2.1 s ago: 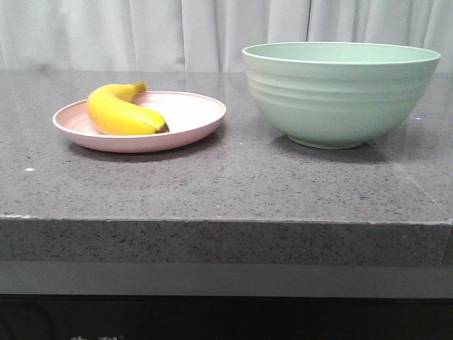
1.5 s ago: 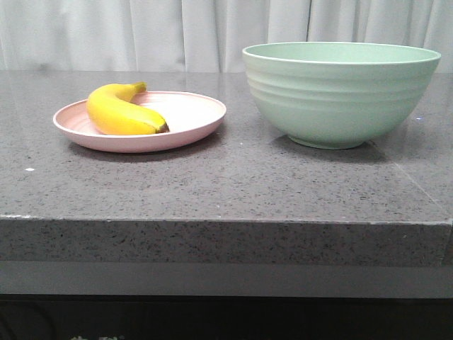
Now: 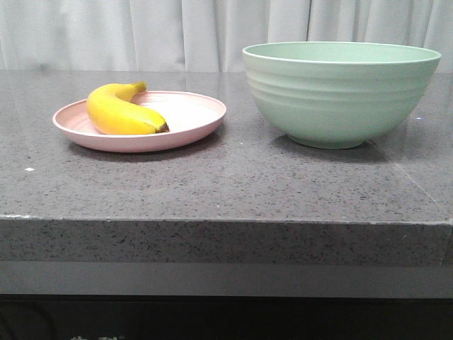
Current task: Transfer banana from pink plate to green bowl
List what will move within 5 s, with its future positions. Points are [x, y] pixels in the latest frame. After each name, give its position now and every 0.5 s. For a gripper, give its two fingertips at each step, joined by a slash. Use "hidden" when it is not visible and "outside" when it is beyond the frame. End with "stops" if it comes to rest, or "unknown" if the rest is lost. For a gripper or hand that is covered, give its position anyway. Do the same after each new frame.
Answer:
yellow banana: [122, 111] [122, 111] [122, 111] [122, 111] [122, 111] [122, 111] [123, 111] [131, 106] [131, 62] [91, 4] [73, 4]
left gripper: outside outside outside [1, 33]/[80, 37] [32, 60]/[125, 66] [53, 87]/[139, 86] [74, 115]/[152, 107] [94, 128]/[156, 121] [94, 82]/[143, 85] [76, 23]/[132, 29] outside

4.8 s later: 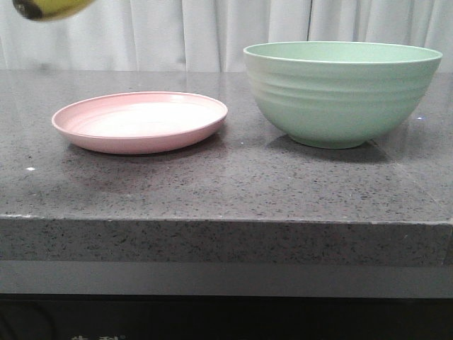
yellow banana: [57, 2] [98, 7] [124, 11] [124, 13] [125, 11] [145, 9] [260, 4] [326, 20] [351, 48] [363, 57] [365, 57]

